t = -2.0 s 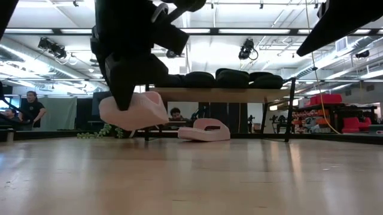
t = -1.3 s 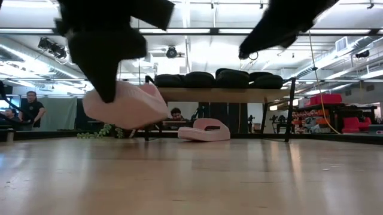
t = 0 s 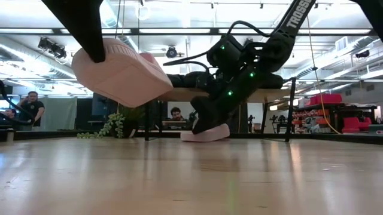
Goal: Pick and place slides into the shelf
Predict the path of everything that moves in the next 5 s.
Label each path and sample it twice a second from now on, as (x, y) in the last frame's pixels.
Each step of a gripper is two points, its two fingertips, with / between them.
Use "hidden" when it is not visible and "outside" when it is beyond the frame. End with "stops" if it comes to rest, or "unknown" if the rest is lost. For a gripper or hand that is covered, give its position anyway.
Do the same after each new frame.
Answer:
pink slide sandal: (121, 72) (127, 74) (146, 104) (161, 124) (167, 125) (165, 126) (161, 125) (167, 127) (171, 128) stops
robot's left gripper: (99, 59)/(100, 60) (99, 59)/(100, 60) (147, 102)/(149, 103) (157, 125)/(159, 126) (172, 127)/(174, 128) (157, 127)/(158, 128) (163, 126)/(164, 127) (170, 129)/(172, 130) (170, 128)/(172, 130) (173, 126)/(178, 133) (169, 56)/(169, 61)
robot's right gripper: (194, 133)/(196, 133) (221, 125)/(221, 125) (222, 110)/(222, 110) (251, 47)/(251, 47) (269, 14)/(269, 15) (272, 14)/(272, 14) (272, 14)/(272, 14) (272, 14)/(272, 14) (272, 14)/(272, 14) (272, 14)/(272, 15) (275, 16)/(275, 17)

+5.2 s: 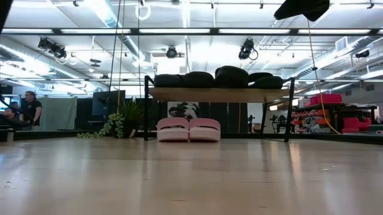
robot's left gripper: (175, 9)/(175, 7) outside (100, 24)/(97, 9) (97, 15)/outside (96, 35)/(87, 19) (96, 42)/(87, 28) (96, 45)/(87, 30) (95, 45)/(87, 30) (85, 29)/(66, 16) (91, 31)/(73, 22) (91, 39)/(73, 30)
robot's right gripper: (277, 16)/(276, 17) outside outside outside (364, 2)/(361, 4) (343, 36)/(341, 37) stops

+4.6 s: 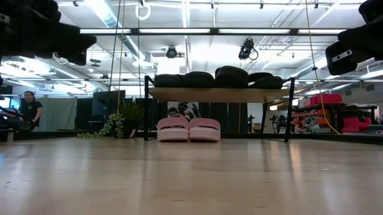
robot's left gripper: (95, 39)/(79, 30) (89, 42)/(71, 32) (87, 37)/(69, 28) stops
robot's right gripper: (342, 36)/(340, 37) (342, 36)/(340, 37) (342, 36)/(340, 37) (342, 36)/(340, 37) (357, 14)/(355, 14) (378, 13)/(374, 13) stops

